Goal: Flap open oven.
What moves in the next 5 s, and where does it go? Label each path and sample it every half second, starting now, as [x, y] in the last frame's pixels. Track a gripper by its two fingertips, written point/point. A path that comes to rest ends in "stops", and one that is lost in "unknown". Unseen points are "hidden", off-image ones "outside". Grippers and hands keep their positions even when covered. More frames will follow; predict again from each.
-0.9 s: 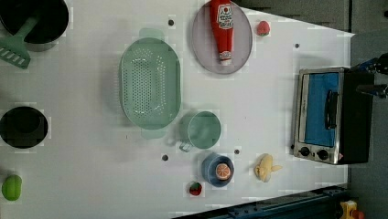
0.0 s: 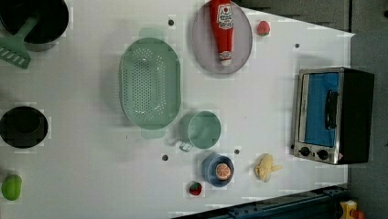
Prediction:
blue oven door with black handle: [321, 109] [321, 109] [321, 109] [321, 109] [321, 109] [321, 109] [321, 109] [314, 109] [296, 107] [289, 106] [287, 106]
robot gripper: outside outside [357, 121]/[359, 125] [346, 114]/[349, 117] [336, 119]/[339, 121] [331, 117]/[335, 119] [326, 114]/[331, 116] [312, 113]/[316, 115] [284, 118]/[289, 119] [272, 119]/[277, 120] [275, 108]/[279, 110]

